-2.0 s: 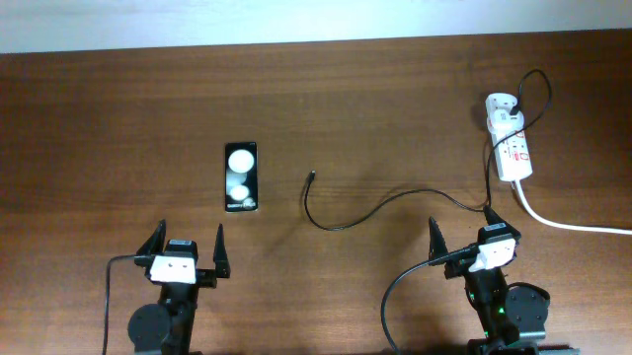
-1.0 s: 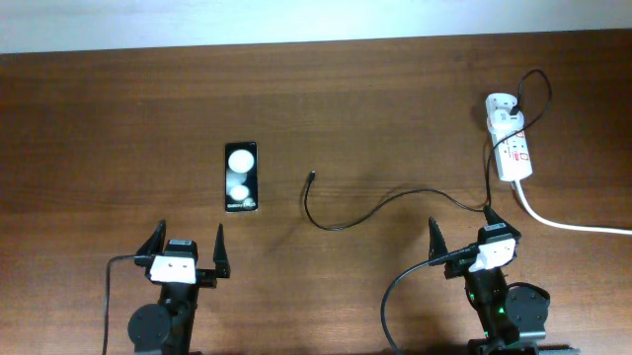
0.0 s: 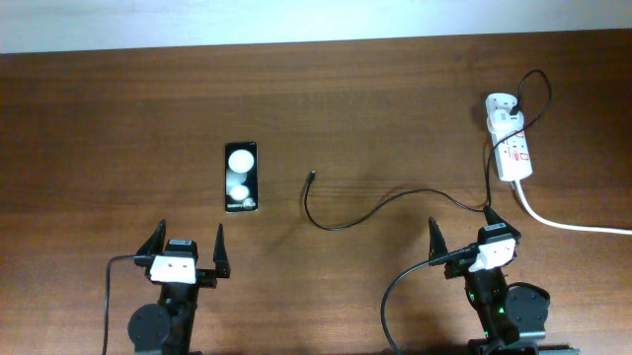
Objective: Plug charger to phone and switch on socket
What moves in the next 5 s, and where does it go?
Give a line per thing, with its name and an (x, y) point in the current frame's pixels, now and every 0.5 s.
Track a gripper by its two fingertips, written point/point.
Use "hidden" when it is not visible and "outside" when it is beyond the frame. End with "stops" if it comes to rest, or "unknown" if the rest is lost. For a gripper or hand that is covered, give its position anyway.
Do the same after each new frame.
robot's left gripper: (164, 224)/(219, 226) (181, 219)/(234, 229) (181, 214)/(234, 225) (178, 199)/(232, 211) (197, 177)/(244, 191) (190, 155)/(239, 169) (187, 148)/(235, 159) (191, 119)/(241, 125) (197, 138)/(245, 141) (208, 155)/(253, 157) (213, 172)/(257, 171)

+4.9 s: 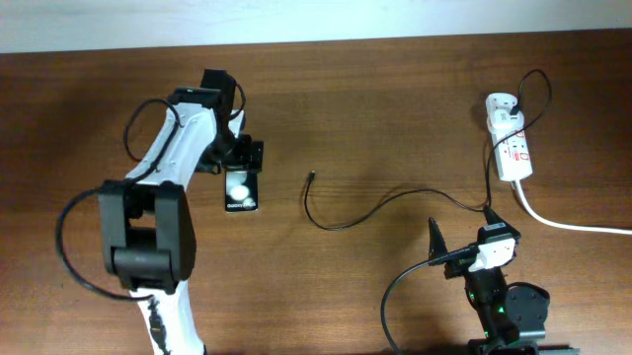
black smartphone: (241, 177) (241, 177) (241, 177) (241, 177) (241, 179) (241, 182) (240, 182) (243, 177) (250, 162) (258, 143) (285, 151)
robot's left gripper: (212, 170)/(256, 170) (216, 181)/(259, 177) (219, 180)/(262, 177) (223, 182)/(262, 180) (225, 182)/(259, 181) (223, 185)/(262, 188) (224, 186)/(260, 188) (231, 182)/(262, 183) (237, 156)/(268, 155) (242, 148)/(274, 144) (270, 161)/(296, 141)

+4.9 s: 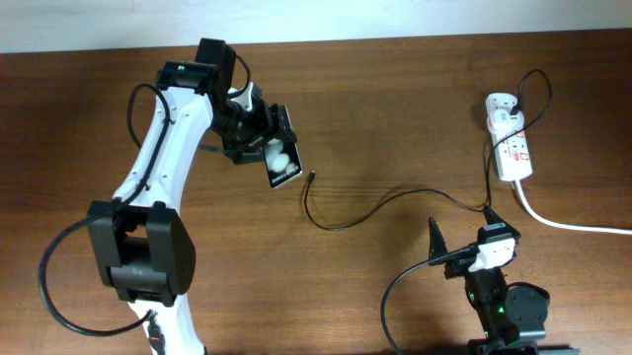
black smartphone: (275, 148) (322, 163) (350, 172) (350, 172) (348, 173) (335, 176) (307, 180) (296, 182) stops
robot's left gripper: (266, 157)/(294, 139) (284, 160)/(286, 159) (229, 162)/(272, 143) (305, 116)/(353, 111) (332, 170)/(373, 160) (306, 167)/(346, 171) (270, 167)/(312, 166) (286, 166)/(325, 147) (272, 188)/(307, 169) (287, 196)/(323, 175) (273, 174)/(305, 164)

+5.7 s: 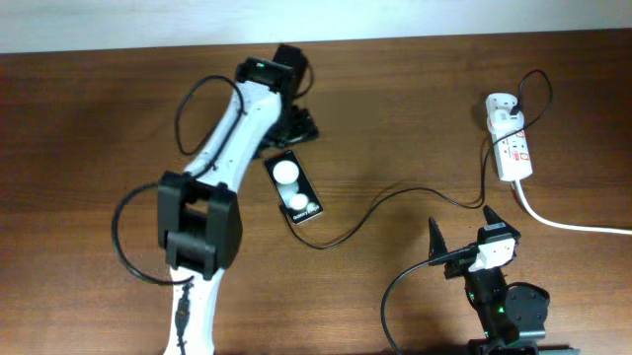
black smartphone: (293, 186) (293, 186) (292, 187) (291, 188) (288, 189) (283, 188) (275, 184) (273, 182) stops
robot's left gripper: (257, 157)/(299, 142) (281, 193)/(319, 174) (271, 199)/(309, 180) (272, 191)/(305, 175) (272, 192)/(302, 179) (265, 187)/(299, 183) (255, 180)/(293, 181) (256, 184)/(288, 182) (251, 161)/(284, 160) (249, 178)/(280, 177) (244, 180)/(283, 178)

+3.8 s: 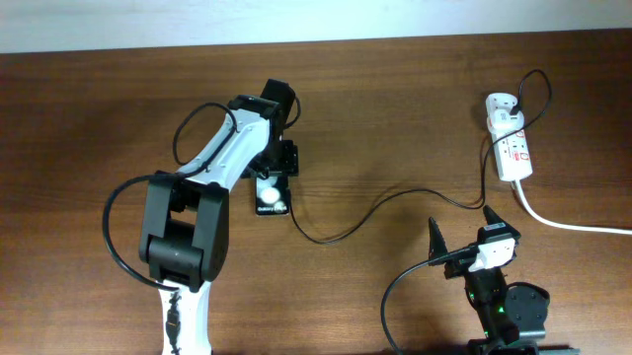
black smartphone: (272, 180) (270, 181) (269, 181) (268, 181) (268, 189) (271, 179) (275, 162) (298, 153) (314, 148) (322, 147) (324, 144)
robot's left gripper: (256, 176)/(288, 174) (248, 161)/(281, 160) (245, 179)/(283, 177) (250, 181)/(287, 180) (252, 189)/(285, 189) (253, 190)/(285, 190) (258, 162)/(291, 162) (292, 159)/(323, 152) (315, 150)/(335, 130) (309, 165)/(329, 138) (322, 158)/(335, 122)

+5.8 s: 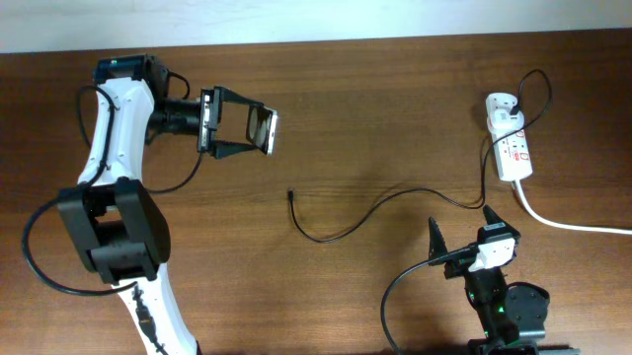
black smartphone: (262, 129) (261, 132) (261, 132) (261, 132) (261, 132) (258, 139) (260, 145) (269, 151) (285, 154) (294, 153) (296, 152)
robot's left gripper: (258, 144)/(262, 105) (256, 148)/(261, 110) (256, 149)/(261, 111) (256, 149)/(261, 111) (255, 149)/(261, 111) (252, 155)/(260, 117) (252, 161)/(262, 125) (258, 168)/(271, 136) (276, 169)/(291, 137) (288, 167)/(302, 135) (291, 166)/(305, 133)
robot's right gripper: (432, 219)/(483, 207) (432, 219)/(483, 207) (432, 219)/(483, 207) (422, 224)/(469, 210) (428, 181)/(476, 173) (405, 166)/(446, 165) (403, 167)/(443, 166) (399, 156)/(435, 164) (350, 147)/(384, 163) (313, 146)/(346, 159) (290, 152)/(310, 158)

